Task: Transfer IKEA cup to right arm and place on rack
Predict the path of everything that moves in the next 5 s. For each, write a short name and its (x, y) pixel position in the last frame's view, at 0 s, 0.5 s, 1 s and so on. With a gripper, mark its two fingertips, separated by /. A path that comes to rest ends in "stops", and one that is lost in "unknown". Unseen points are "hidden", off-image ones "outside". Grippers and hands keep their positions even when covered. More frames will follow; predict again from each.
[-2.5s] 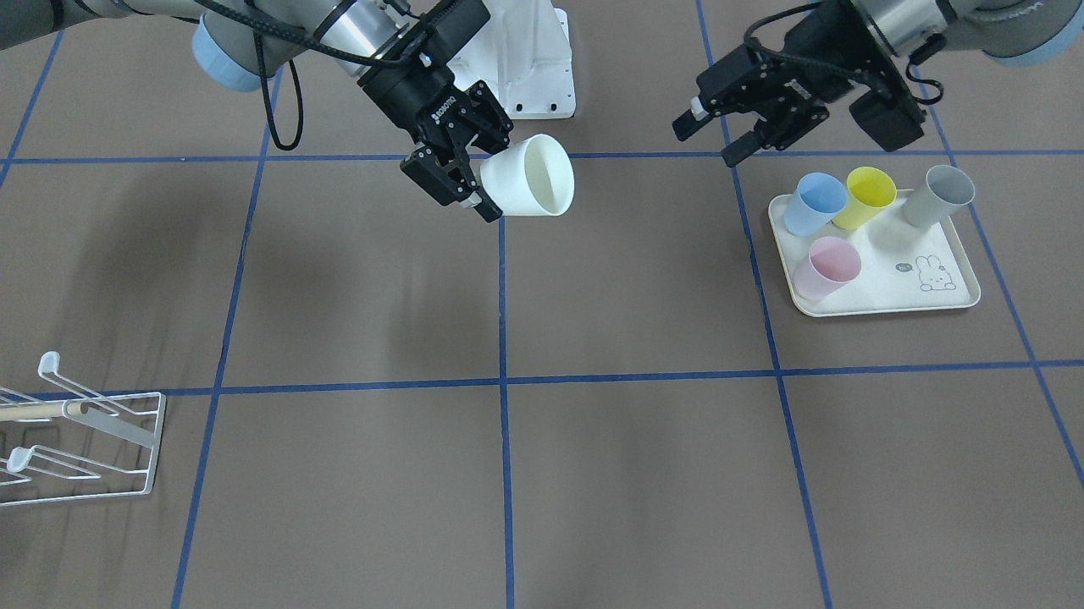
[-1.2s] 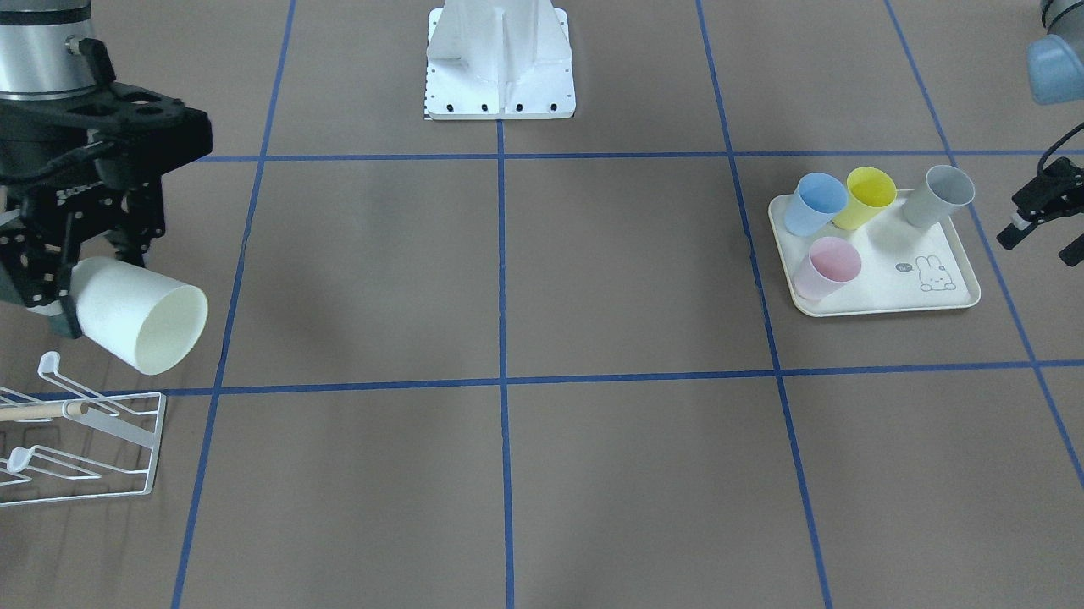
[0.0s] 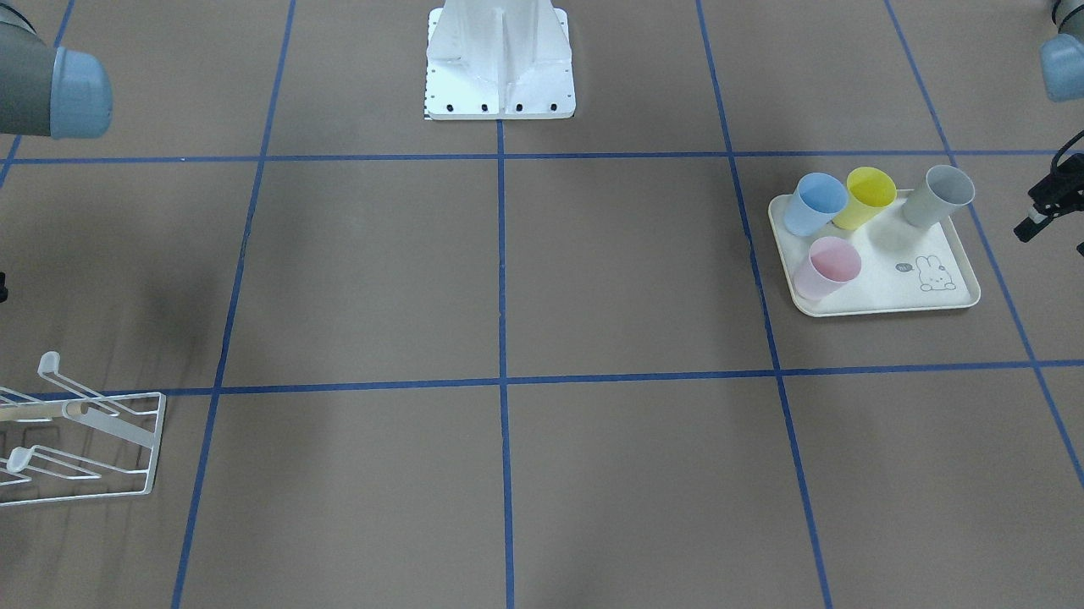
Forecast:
white cup: hidden hidden hidden hidden hidden hidden (1, 458) (7, 466) (13, 473) stops
robot's left gripper: (1080, 256)/(1021, 239) (1079, 255)/(1020, 238) (1079, 255)/(1020, 238) (1078, 255)/(1020, 239) (1078, 255)/(1020, 239) (1077, 256)/(1019, 240) (1078, 258)/(1019, 241) (1078, 258)/(1019, 241) (1078, 256)/(1019, 239) (1075, 243)/(1015, 226) (1023, 245)/(962, 230)
robot's right gripper: outside outside outside outside outside outside outside outside outside outside (86, 322)/outside

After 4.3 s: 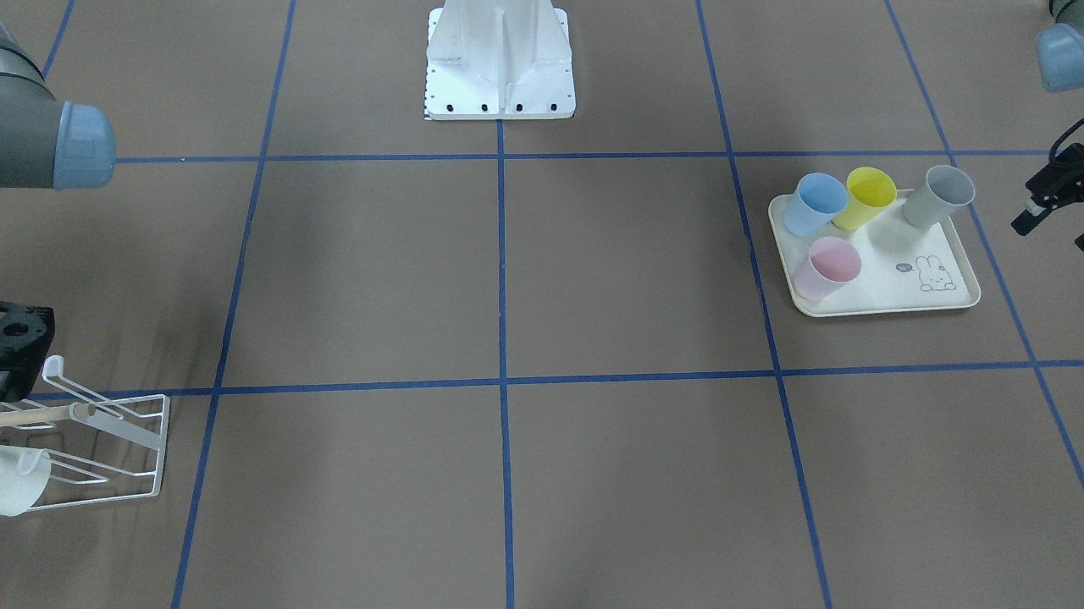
pink cup: (827, 269) (827, 269) (827, 269) (827, 269) (827, 269) (827, 269) (825, 268) (832, 269) (835, 261) (822, 241) (755, 207)
robot's left gripper: (1078, 249)/(1019, 232) (1044, 241)/(984, 224) (961, 253)/(902, 243) (909, 255)/(853, 247) (876, 255)/(840, 249) (868, 257)/(840, 253) (855, 266)/(843, 265) (853, 267)/(851, 267) (892, 264)/(890, 264) (857, 240)/(856, 240) (788, 203)/(786, 203)
robot's right gripper: outside (59, 348)/outside (176, 272)/(87, 332) (259, 251)/(184, 305) (264, 251)/(192, 305) (266, 251)/(193, 305) (267, 251)/(195, 305) (267, 252)/(196, 306) (287, 253)/(220, 308) (336, 257)/(281, 313) (401, 233)/(356, 289)

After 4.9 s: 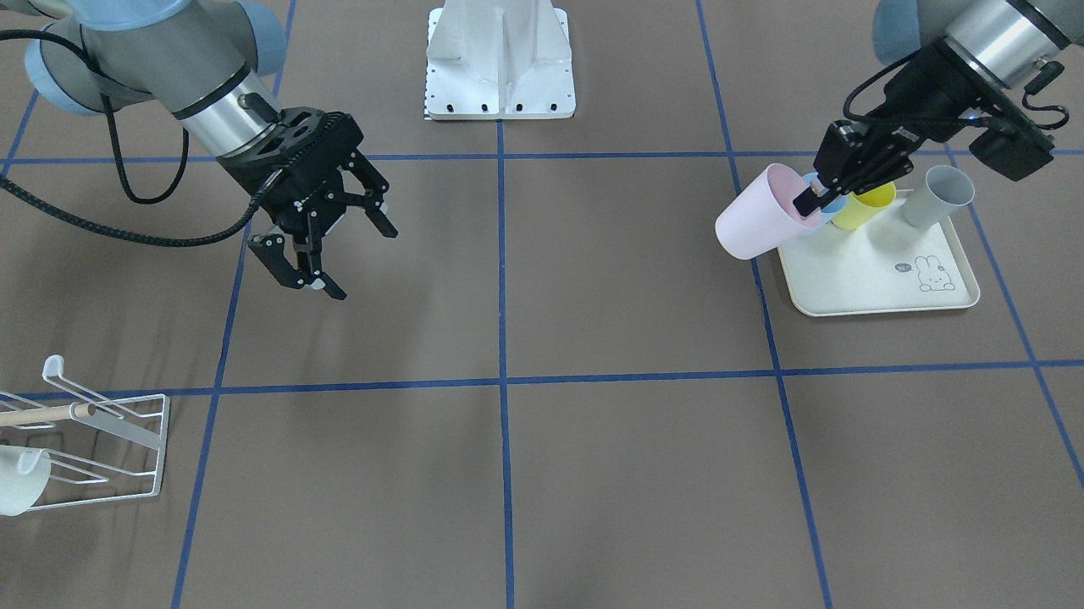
pink cup: (766, 211) (690, 182) (615, 153) (583, 146) (571, 149) (560, 152) (557, 151) (556, 148) (556, 146) (524, 176) (472, 213)
robot's left gripper: (798, 210)/(797, 209) (711, 167)/(710, 166) (642, 148)/(641, 147) (612, 148)/(611, 148) (601, 150)/(600, 149) (594, 155)/(593, 155) (593, 156)/(592, 155) (588, 153)/(586, 152) (603, 154)/(575, 139) (677, 176)/(631, 151) (841, 214)/(798, 193)
robot's right gripper: (391, 237)/(344, 293) (460, 206)/(420, 260) (515, 172)/(480, 224) (530, 161)/(496, 210) (543, 152)/(510, 201) (549, 148)/(518, 195) (551, 150)/(521, 195) (550, 161)/(529, 193) (551, 159)/(529, 192) (535, 177)/(512, 209) (472, 226)/(439, 256)

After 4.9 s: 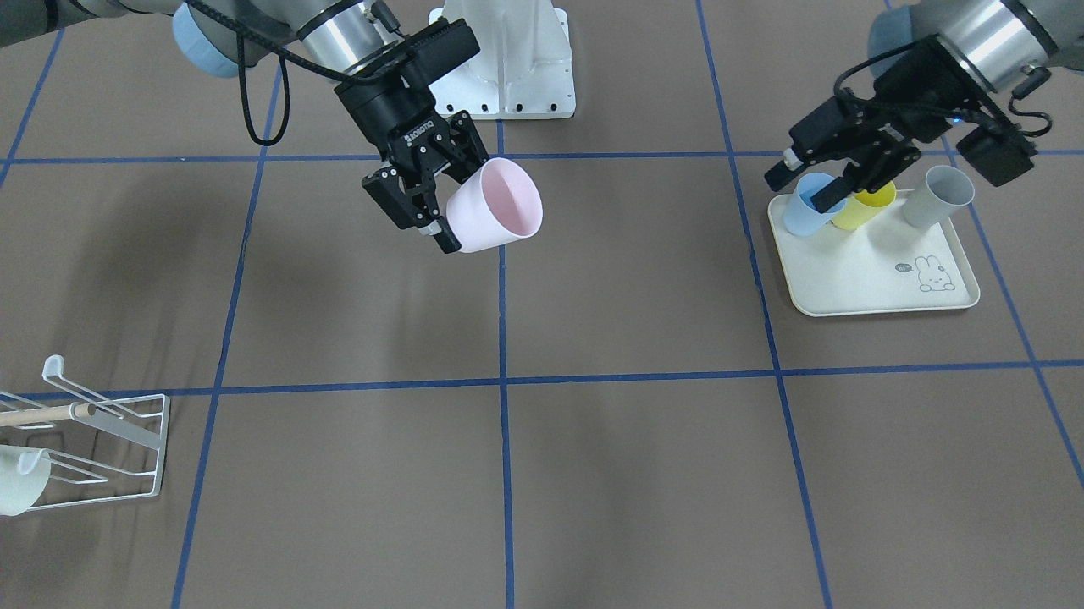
pink cup: (493, 205) (347, 262) (201, 319) (64, 375) (5, 422) hidden (2, 465) (8, 464) (17, 463) (27, 462) (37, 462)
robot's left gripper: (815, 207)/(772, 186) (980, 236)/(928, 217) (1064, 246)/(1002, 224) stops
robot's right gripper: (485, 218)/(454, 249) (375, 276)/(330, 305) (213, 326)/(162, 358) (27, 363)/outside outside outside outside outside outside outside outside

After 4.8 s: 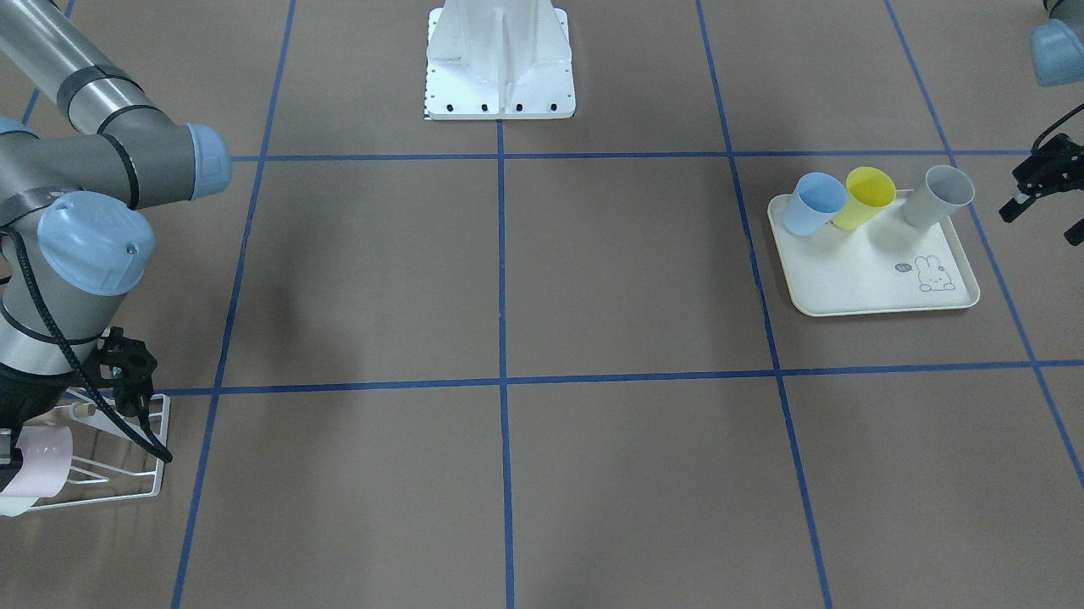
pink cup: (34, 462) (41, 462) (49, 463) stops
robot's left gripper: (1067, 242)/(1006, 220) (1067, 242)/(1006, 220) (1067, 242)/(1006, 220) (1067, 240)/(1007, 218) (1078, 237)/(1015, 221) (1061, 231)/(997, 221) (1032, 199)/(973, 190) (1009, 190)/(953, 180) (1002, 193)/(954, 185) (983, 195)/(959, 190) (971, 194)/(967, 193)
robot's right gripper: outside outside outside outside (43, 381)/outside (184, 302)/(83, 357) (289, 261)/(211, 312) (315, 245)/(242, 295) stops

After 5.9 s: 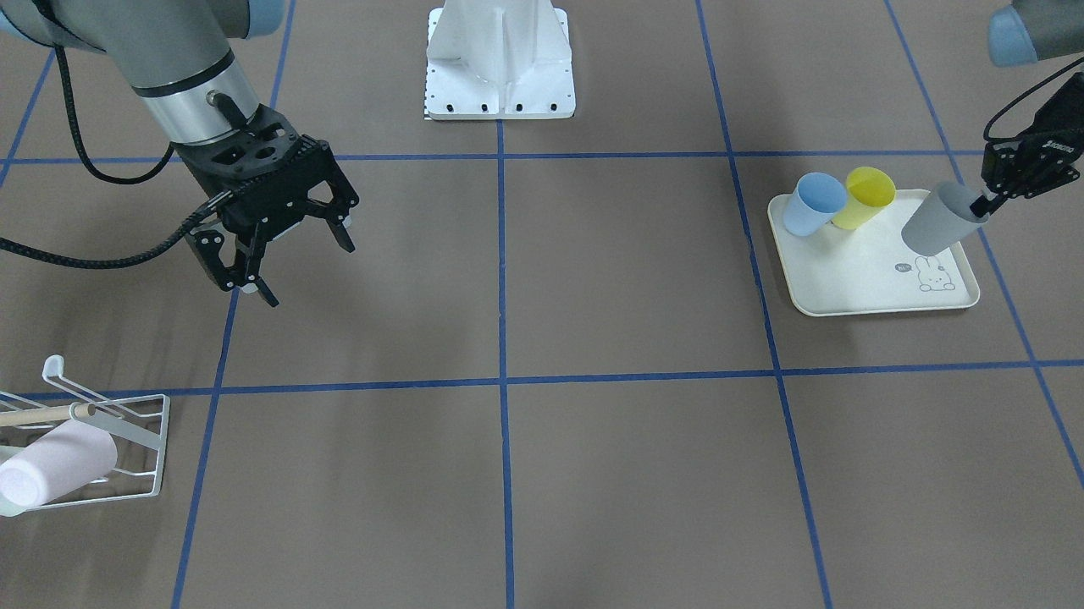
grey cup: (942, 220) (885, 204) (817, 190) (715, 177) (613, 165) (604, 164) (600, 164) stops
robot's left gripper: (979, 214)/(977, 214) (925, 201)/(924, 201) (859, 183)/(859, 183) (742, 167)/(741, 167) (647, 166)/(646, 165) (639, 166)/(638, 165) (639, 166)/(638, 165) (631, 165)/(630, 164) (629, 169)/(628, 168) (628, 168)/(626, 167) (645, 172)/(621, 156)
robot's right gripper: (344, 250)/(275, 299) (417, 241)/(359, 291) (481, 216)/(436, 268) (541, 205)/(499, 254) (570, 188)/(530, 234) (578, 178)/(542, 223) (583, 174)/(548, 217) (584, 173)/(552, 214) (589, 165)/(559, 206) (591, 173)/(569, 203) (589, 177)/(566, 207)

